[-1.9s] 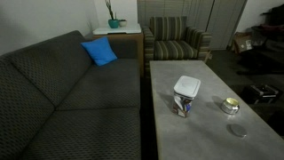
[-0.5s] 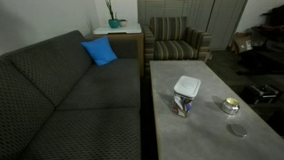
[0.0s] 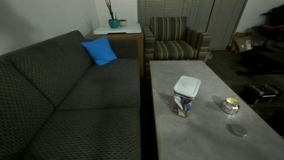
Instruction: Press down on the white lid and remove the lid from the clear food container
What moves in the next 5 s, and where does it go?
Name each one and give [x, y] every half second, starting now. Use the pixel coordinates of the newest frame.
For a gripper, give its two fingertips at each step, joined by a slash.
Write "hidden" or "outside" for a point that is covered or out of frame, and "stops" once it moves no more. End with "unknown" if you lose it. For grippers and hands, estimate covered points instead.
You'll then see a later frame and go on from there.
gripper: outside outside outside outside [213, 9]/[215, 15] [205, 36]/[207, 44] [202, 52]/[205, 60] [197, 50]/[200, 58] [190, 60]/[195, 69] [190, 75]/[192, 80] [188, 79]/[188, 80]

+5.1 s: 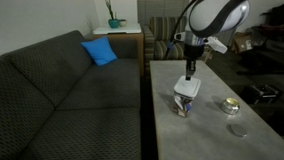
gripper: [188, 80]/[188, 80] [187, 85]/[187, 85] [186, 85]/[186, 86] [186, 85]/[186, 85] [186, 83]/[186, 83] [186, 70]/[186, 70] [185, 66]/[186, 70] [188, 70]/[189, 79] [190, 80]/[191, 89] [190, 80]/[191, 89] [191, 78]/[190, 86]

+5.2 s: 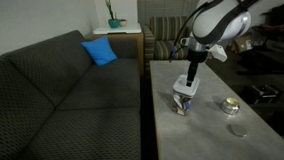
white square lid: [186, 86] [186, 86] [186, 86] [185, 86] [186, 79] [189, 70] [208, 75] [225, 94] [222, 118] [211, 117] [208, 118]
gripper: [191, 78]/[189, 86] [189, 79]/[187, 88] [188, 80]/[186, 88] [187, 81]/[185, 86] [186, 77]/[185, 82] [190, 65]/[189, 70] [207, 68]/[209, 74] [220, 87]/[225, 93] [221, 112]/[223, 119] [211, 111]/[211, 117] [209, 113]/[208, 119]

